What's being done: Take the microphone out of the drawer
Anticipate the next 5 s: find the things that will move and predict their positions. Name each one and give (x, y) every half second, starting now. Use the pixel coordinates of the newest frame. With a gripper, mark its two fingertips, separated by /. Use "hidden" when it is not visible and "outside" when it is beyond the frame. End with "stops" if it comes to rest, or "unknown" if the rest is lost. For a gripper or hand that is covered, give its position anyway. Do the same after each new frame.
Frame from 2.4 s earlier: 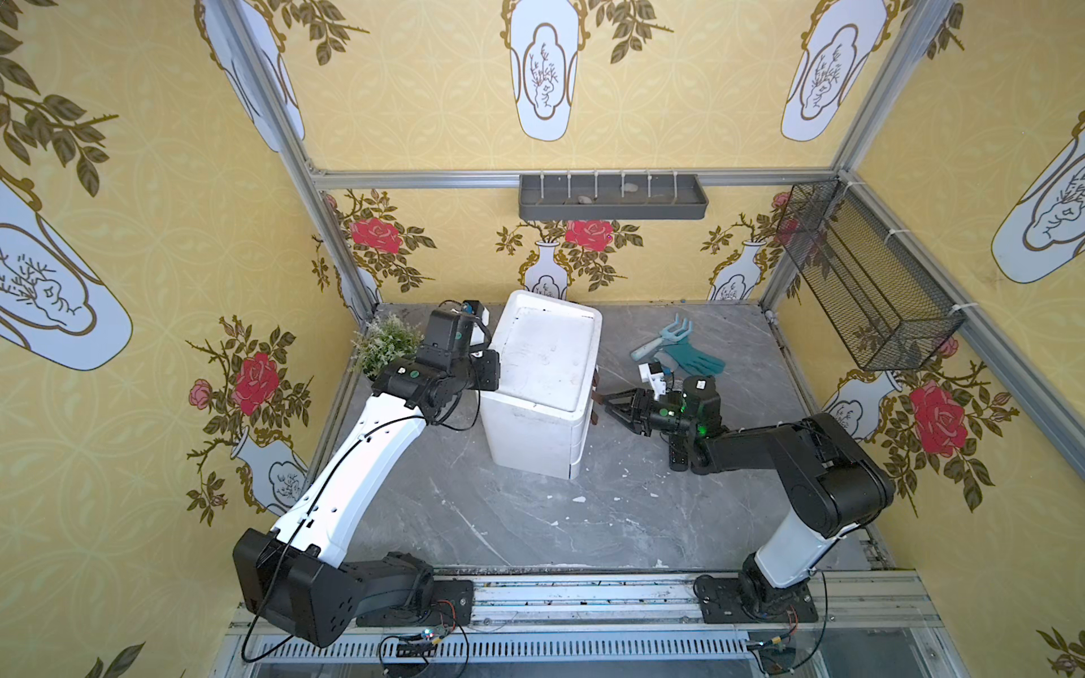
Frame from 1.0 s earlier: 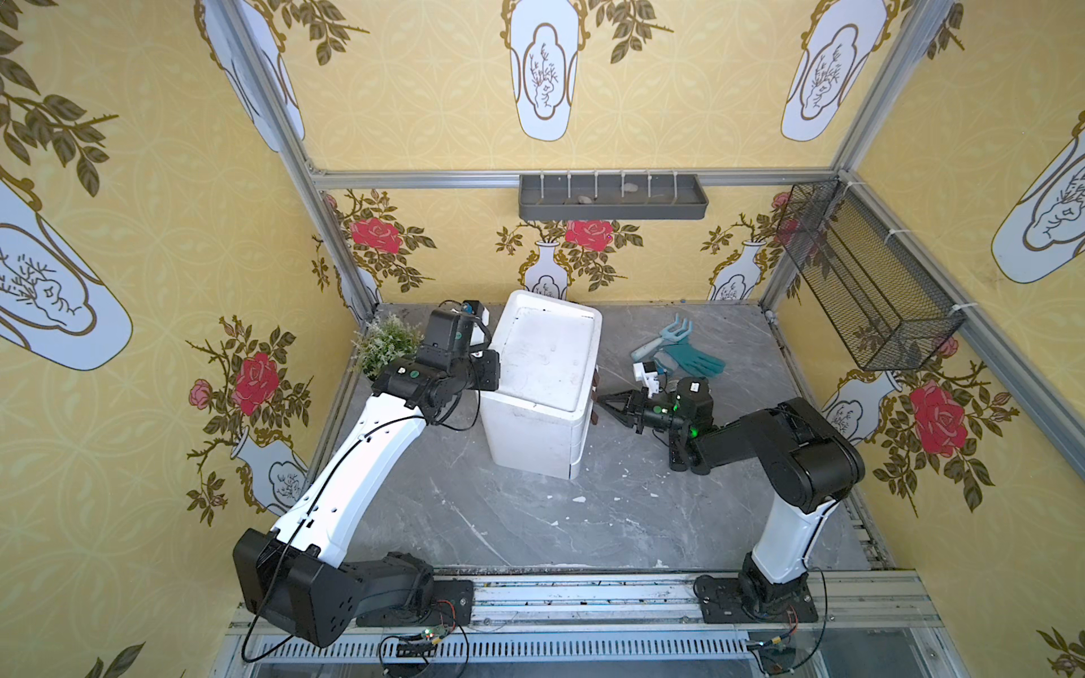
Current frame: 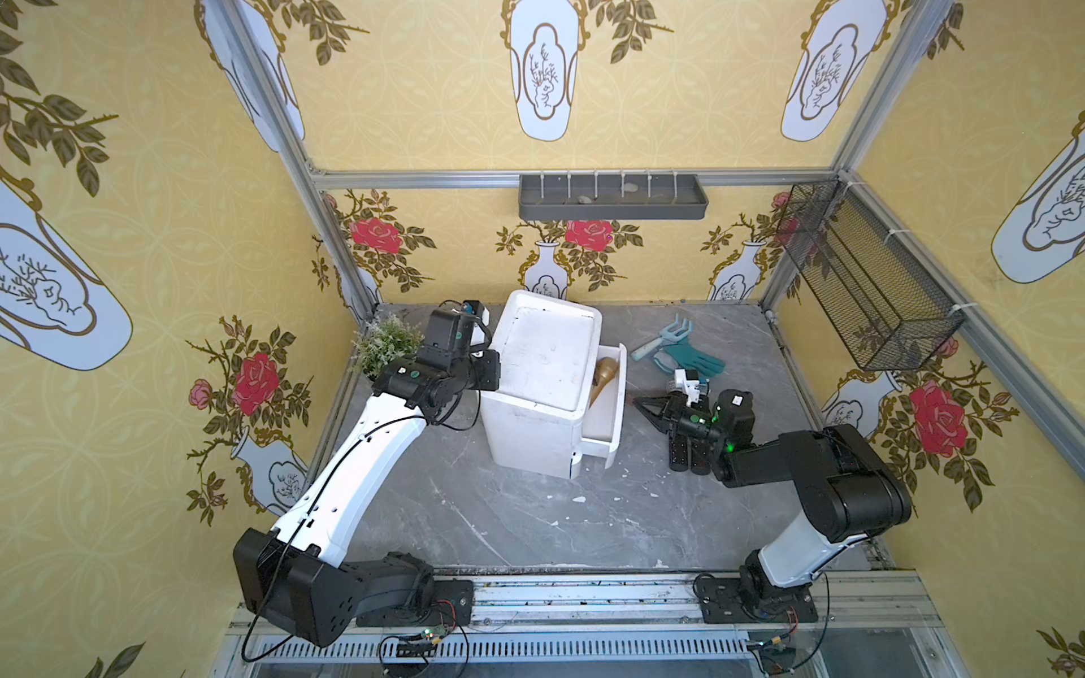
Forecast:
white plastic drawer: (590, 398) (602, 400) (610, 402) stops
gold microphone: (595, 395) (604, 395) (610, 397) (617, 397) (617, 397) (617, 397) (617, 397) (617, 397) (617, 397) (617, 398) (622, 390)
robot's right gripper: (636, 400)/(636, 401) (651, 401)/(651, 402) (657, 402)/(657, 403) (666, 405)/(666, 406) (673, 388)/(681, 401) (630, 357)/(646, 368) (605, 382)/(622, 391) (612, 392)/(630, 402) (608, 396)/(624, 406) (611, 393)/(623, 400) (614, 374)/(627, 380)

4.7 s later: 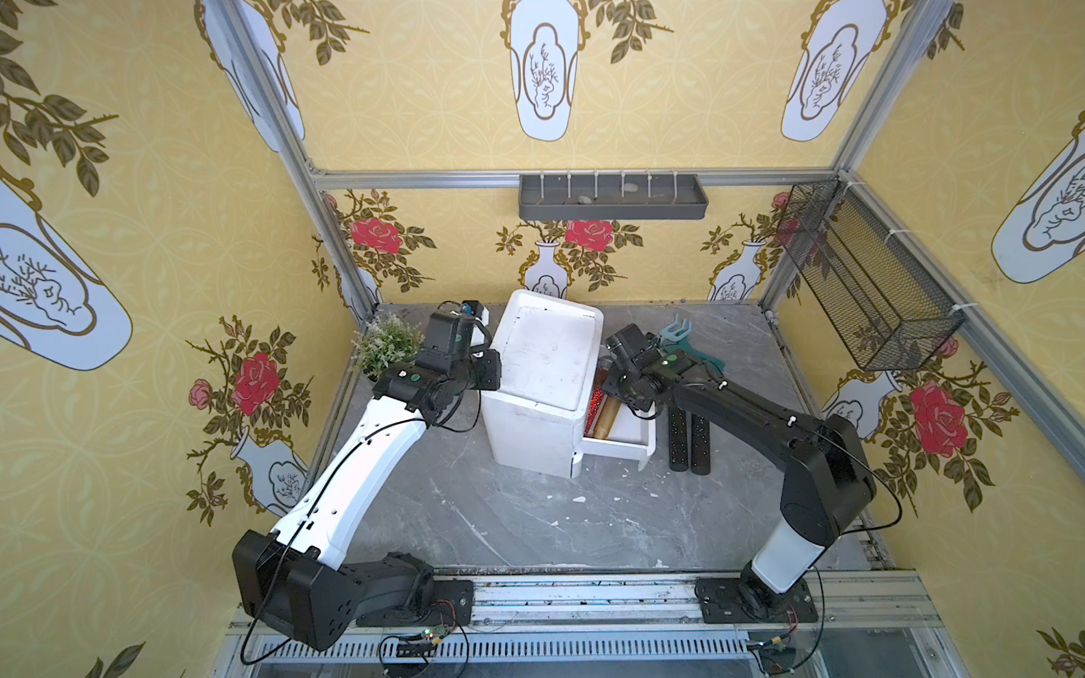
gold microphone: (617, 398) (626, 385) (692, 368) (756, 408) (744, 431) (732, 437) stops
robot's right gripper: (611, 385)/(624, 392) (621, 363)/(635, 369) (687, 347)/(702, 353) (752, 394)/(766, 402) (733, 428)/(747, 435) (725, 430)/(738, 436) (719, 430)/(734, 437) (718, 408)/(739, 418) (715, 366)/(737, 382) (631, 362)/(650, 374) (597, 379)/(614, 391)

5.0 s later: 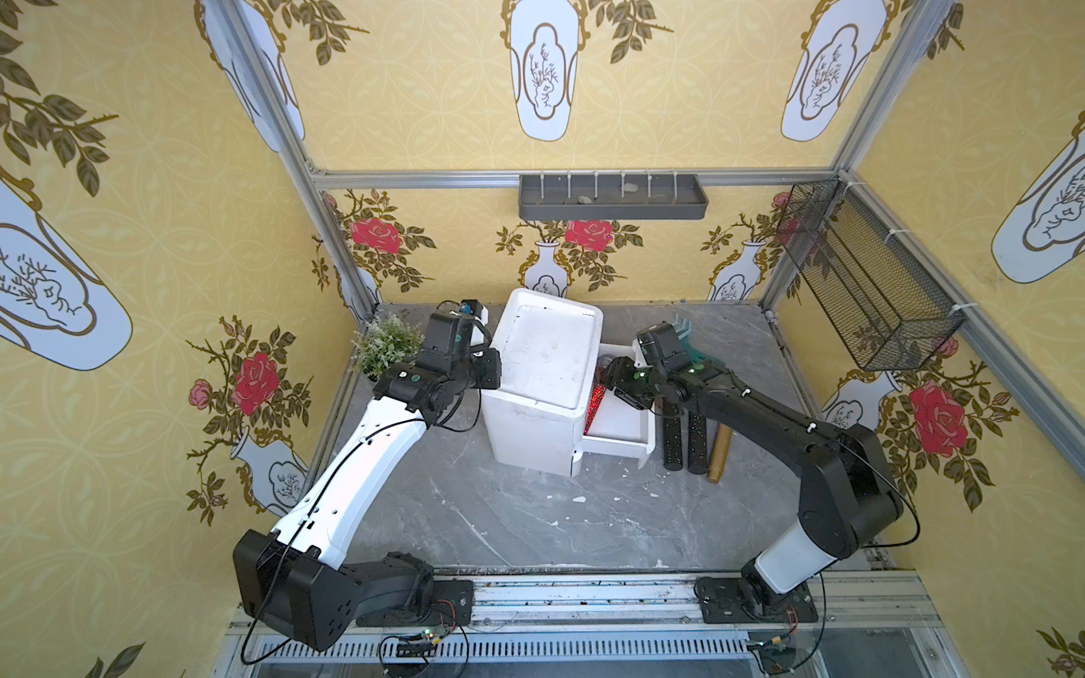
red glitter microphone: (598, 395) (598, 394) (600, 395) (604, 397) (607, 393) (646, 373) (692, 362) (752, 393) (763, 431) (752, 452) (743, 455)
robot's right gripper: (596, 379)/(613, 391) (592, 382)/(609, 395) (593, 384)/(609, 395) (601, 384)/(614, 391) (607, 370)/(620, 377) (627, 344)/(641, 350) (702, 333)/(717, 340) (767, 365)/(782, 375) (769, 413)/(783, 424) (754, 435)/(767, 445) (743, 439)/(756, 448)

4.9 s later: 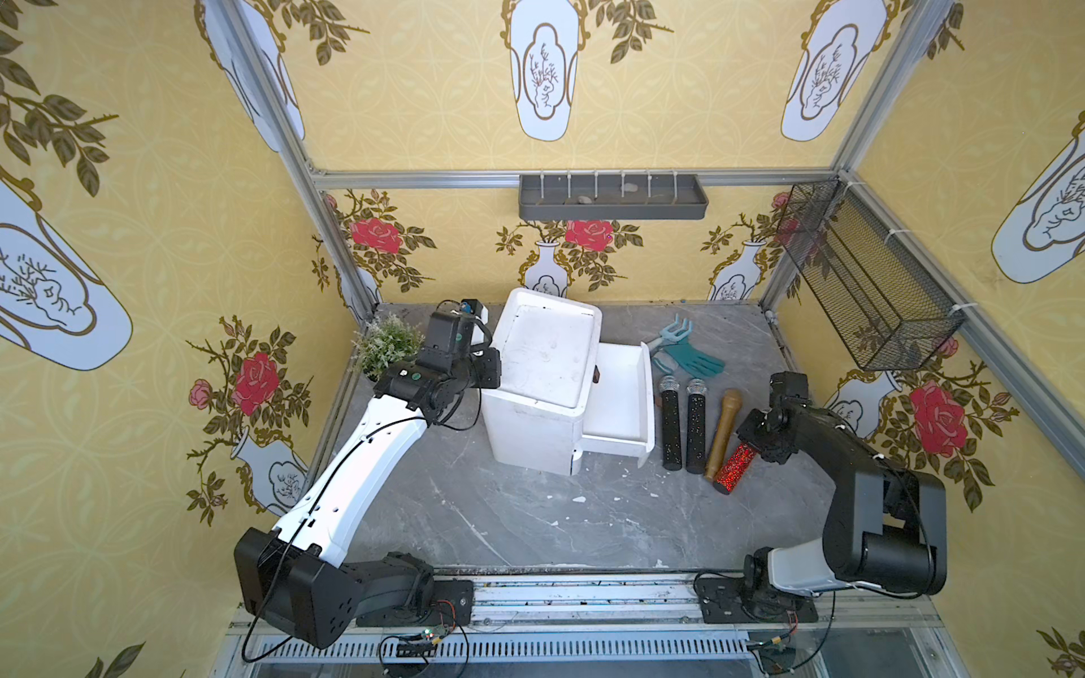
white plastic drawer: (617, 398) (617, 398) (617, 398) (617, 398) (616, 398) (616, 398) (610, 397) (585, 393) (578, 392) (567, 389) (553, 387)
robot's right gripper: (745, 438)/(758, 447) (734, 436)/(751, 450) (732, 425)/(754, 444) (733, 391)/(751, 406) (690, 395)/(690, 396) (656, 392)/(656, 392) (644, 389)/(644, 389) (623, 383)/(624, 384) (613, 387)/(614, 387) (603, 389)/(603, 389) (581, 384)/(582, 384)

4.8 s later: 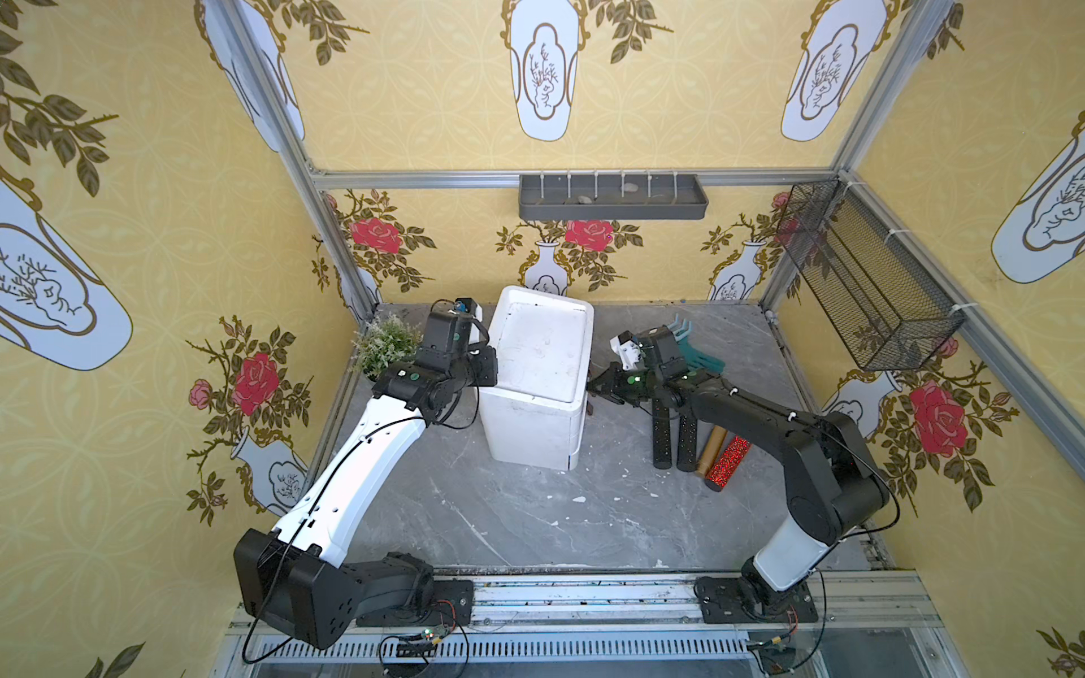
white plastic drawer: (553, 405) (549, 403) (552, 403) (553, 403) (553, 403) (553, 403) (554, 403) (556, 403) (562, 404) (576, 406) (591, 408)
robot's right gripper: (586, 388)/(587, 388) (584, 387)/(585, 387) (615, 403)/(624, 409) (609, 408)/(617, 417) (595, 403)/(601, 412) (590, 402)/(594, 411) (586, 400)/(587, 405) (587, 400)/(587, 400) (599, 401)/(599, 401) (616, 403)/(616, 403) (632, 405)/(632, 405)

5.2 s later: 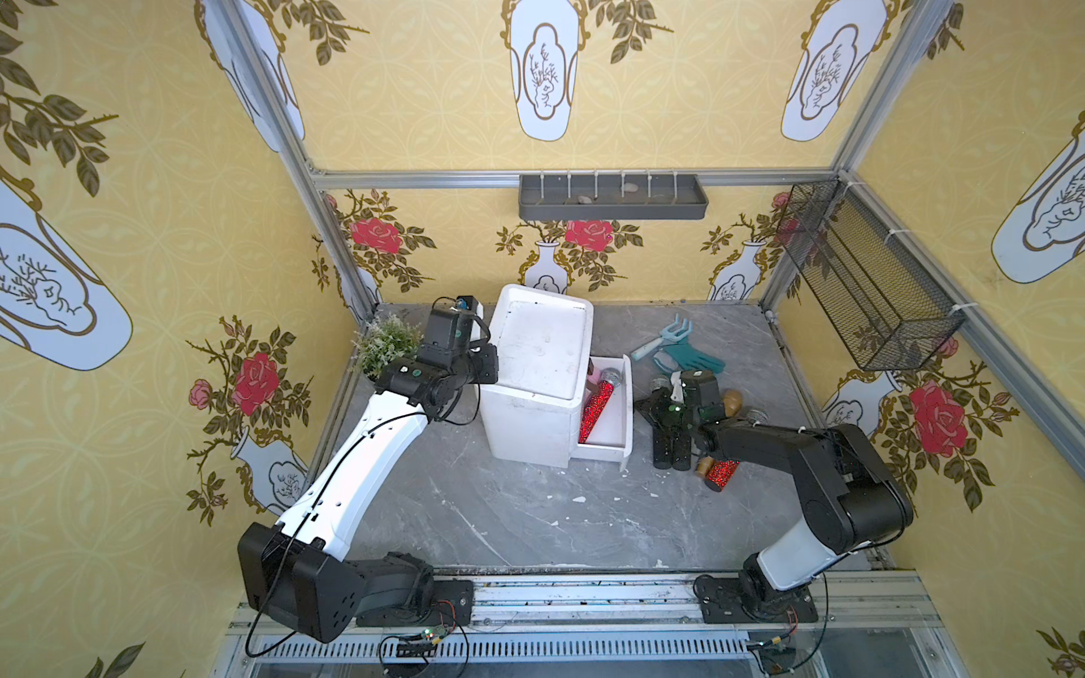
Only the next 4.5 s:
red glitter microphone: (736, 449) (736, 449) (741, 454) (756, 461) (763, 465) (769, 468) (773, 470) hidden hidden hidden
black glitter microphone: (661, 424) (661, 424) (681, 427) (692, 431) (685, 428) (675, 426) stops
black glitter microphone: (683, 425) (683, 425) (704, 429) (714, 432) (707, 430) stops
robot's right gripper: (637, 405)/(637, 406) (647, 407)/(647, 407) (649, 405)/(662, 420) (648, 383)/(663, 398) (608, 376)/(626, 388) (592, 387)/(610, 399) (597, 394)/(614, 407) (598, 402)/(615, 414) (598, 404)/(609, 412) (602, 396)/(613, 404)

